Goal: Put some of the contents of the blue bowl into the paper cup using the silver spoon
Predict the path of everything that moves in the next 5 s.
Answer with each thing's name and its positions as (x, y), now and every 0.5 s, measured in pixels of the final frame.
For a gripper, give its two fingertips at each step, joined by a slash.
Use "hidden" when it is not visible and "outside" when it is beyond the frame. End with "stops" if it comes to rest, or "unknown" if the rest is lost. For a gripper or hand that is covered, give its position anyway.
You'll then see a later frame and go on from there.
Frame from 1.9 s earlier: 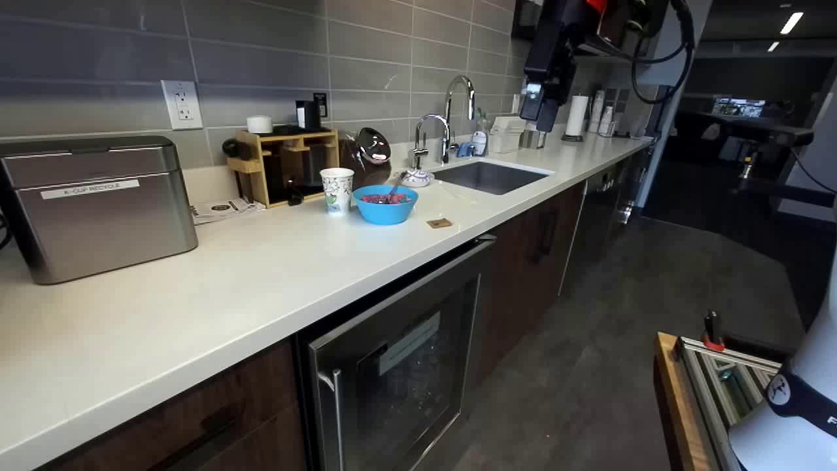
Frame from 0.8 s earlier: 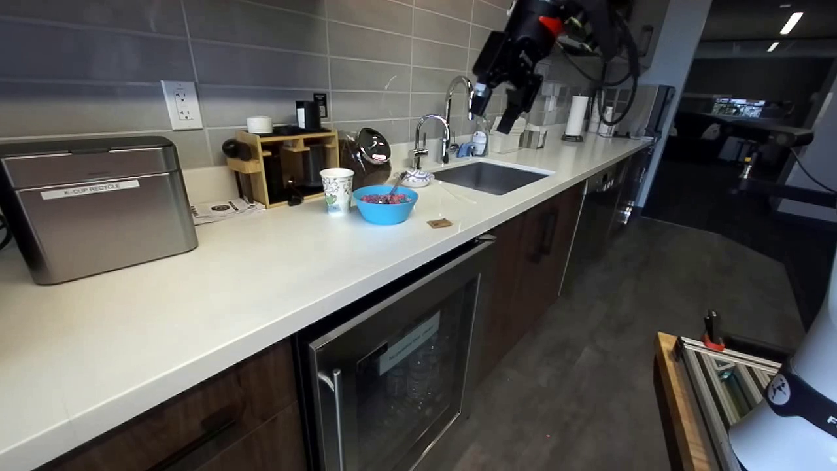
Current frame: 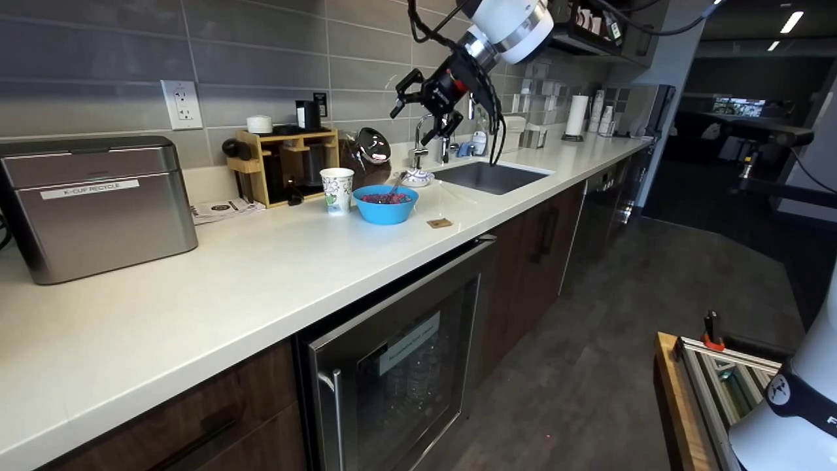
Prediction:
gripper: (423, 144)/(394, 119) (428, 158)/(400, 138) (424, 164)/(397, 144) (412, 184)/(386, 165) (405, 192)/(382, 174) (399, 192)/(381, 177) (395, 191)/(379, 178) (393, 191)/(378, 178) (392, 191)/(378, 179) stops

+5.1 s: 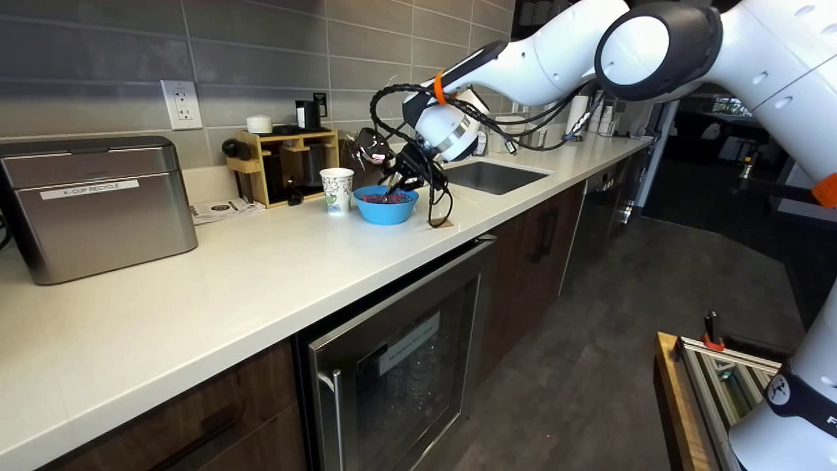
gripper: (390, 192)/(381, 184) (389, 192)/(382, 186) (388, 191)/(384, 188) (386, 190)/(386, 190) (386, 190)/(386, 189) (386, 187)/(386, 187) (390, 181)/(390, 181) (389, 169)/(389, 169) (392, 165)/(392, 165) (399, 158)/(399, 158) (402, 155)/(402, 155)

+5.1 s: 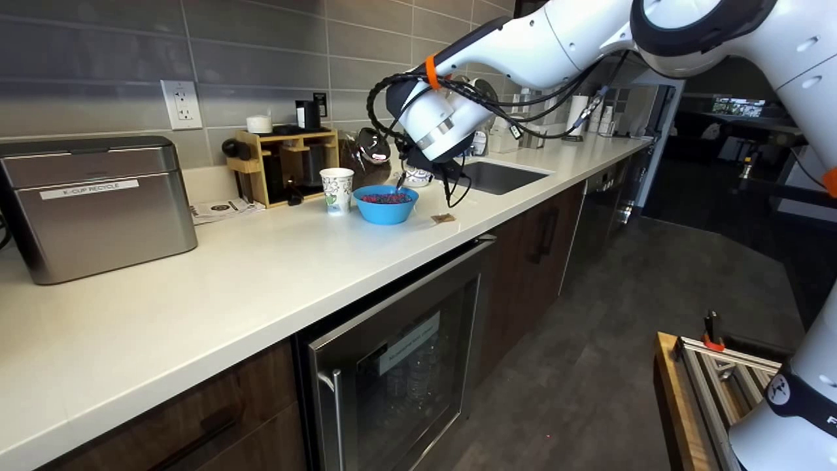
silver spoon: (400, 183) (402, 192) (404, 194) (405, 192) (405, 191) (405, 190) (402, 190) (397, 190) (395, 188) (394, 182) (390, 167)
gripper: (402, 156)/(402, 156) (402, 162)/(402, 162) (403, 169)/(403, 169) (407, 174)/(406, 174) (407, 178)/(407, 178) (407, 180)/(407, 180) (403, 180)/(403, 180) (397, 180)/(397, 180) (397, 182)/(396, 181) (396, 179)/(396, 179) (392, 164)/(392, 164)

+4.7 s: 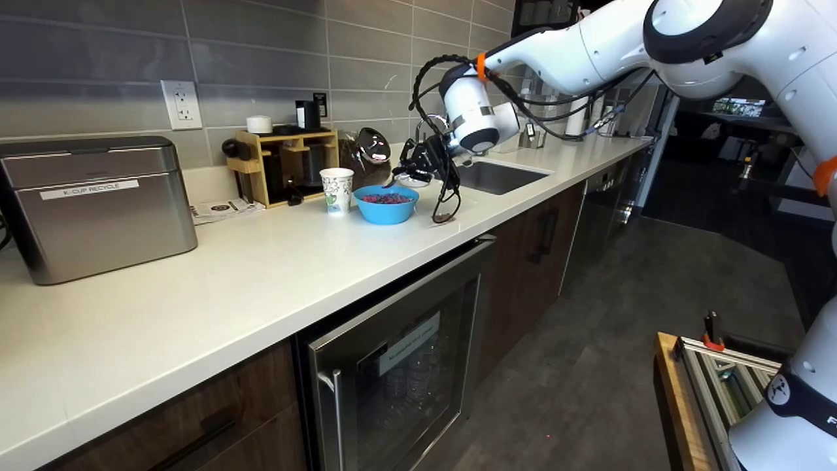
silver spoon: (392, 178) (388, 161) (380, 152) (366, 145) (359, 144) (355, 150) (354, 156) stops
gripper: (395, 174)/(395, 173) (392, 160)/(392, 160) (384, 148)/(384, 148) (366, 137)/(366, 137) (361, 129)/(361, 129) (362, 137)/(362, 136) (365, 145)/(365, 145) (367, 148)/(367, 147) (368, 147)/(368, 146) stops

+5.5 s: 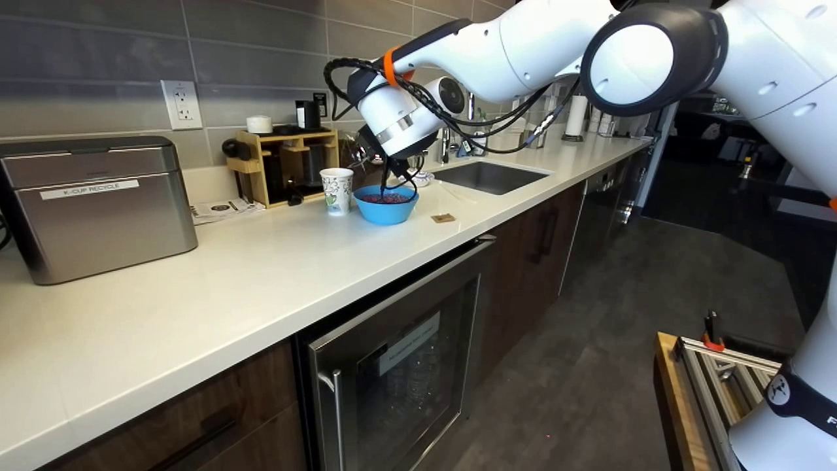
gripper: (374, 143)/(374, 143) (374, 145)/(373, 145) (374, 145)/(374, 145) (374, 145)/(374, 145) (373, 144)/(372, 144) (368, 142)/(368, 142) (364, 141)/(364, 141) (363, 139)/(363, 139) (364, 135)/(364, 135) (359, 135)/(359, 135) (356, 131)/(356, 131)

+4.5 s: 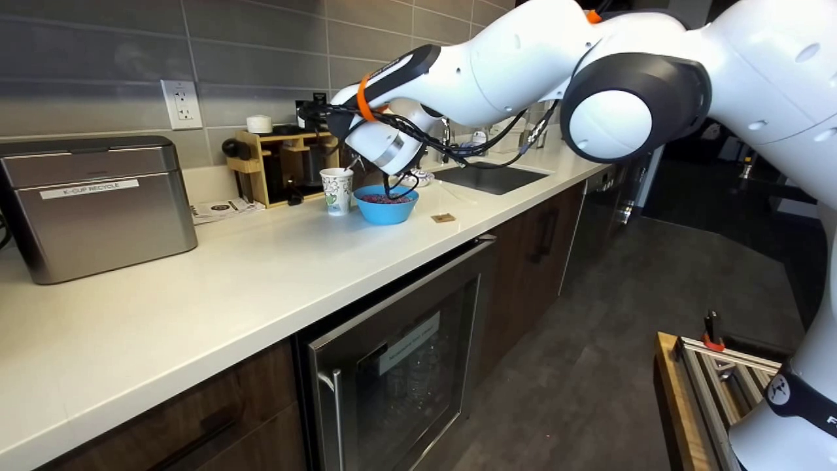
silver spoon: (352, 162) (350, 162) (349, 162) (345, 161) (345, 154) (347, 138) (350, 116) (366, 101) (399, 96) (422, 116) (431, 124)
gripper: (360, 135)/(360, 135) (356, 131)/(356, 131) (353, 130)/(353, 130) (345, 126)/(345, 126) (345, 123)/(345, 123) (346, 110)/(346, 110) (354, 94)/(354, 94) (365, 80)/(365, 80) (407, 84)/(407, 84) (429, 106)/(429, 106) (437, 115)/(437, 115)

